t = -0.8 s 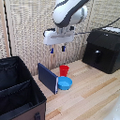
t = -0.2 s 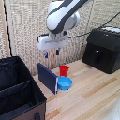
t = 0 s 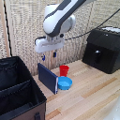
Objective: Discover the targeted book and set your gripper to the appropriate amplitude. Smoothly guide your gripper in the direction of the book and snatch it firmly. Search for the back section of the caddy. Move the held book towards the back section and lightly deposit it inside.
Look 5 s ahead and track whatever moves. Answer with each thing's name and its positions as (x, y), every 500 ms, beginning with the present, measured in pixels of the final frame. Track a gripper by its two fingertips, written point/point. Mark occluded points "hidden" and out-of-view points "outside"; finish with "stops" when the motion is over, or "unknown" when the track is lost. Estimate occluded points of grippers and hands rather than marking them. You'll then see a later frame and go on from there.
dark blue book: (48, 78) (48, 78) (48, 78) (48, 78) (47, 75) (47, 67) (47, 58) (47, 49) (47, 41) (47, 34) (40, 32)
gripper: (55, 57)/(45, 59) (50, 63)/(41, 66) (51, 69)/(42, 72) (49, 72)/(43, 74) (47, 72)/(45, 73) (46, 60)/(43, 61) (48, 50)/(45, 51) (51, 43)/(48, 43) (53, 35)/(50, 35) (51, 30)/(49, 29) (45, 26)/(43, 26)

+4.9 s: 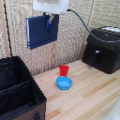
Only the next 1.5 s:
dark blue book: (43, 31) (31, 38) (19, 46) (9, 52)
gripper: (47, 26)/(45, 26) (35, 31)/(33, 30) (22, 40)/(20, 39) (6, 44)/(4, 43)

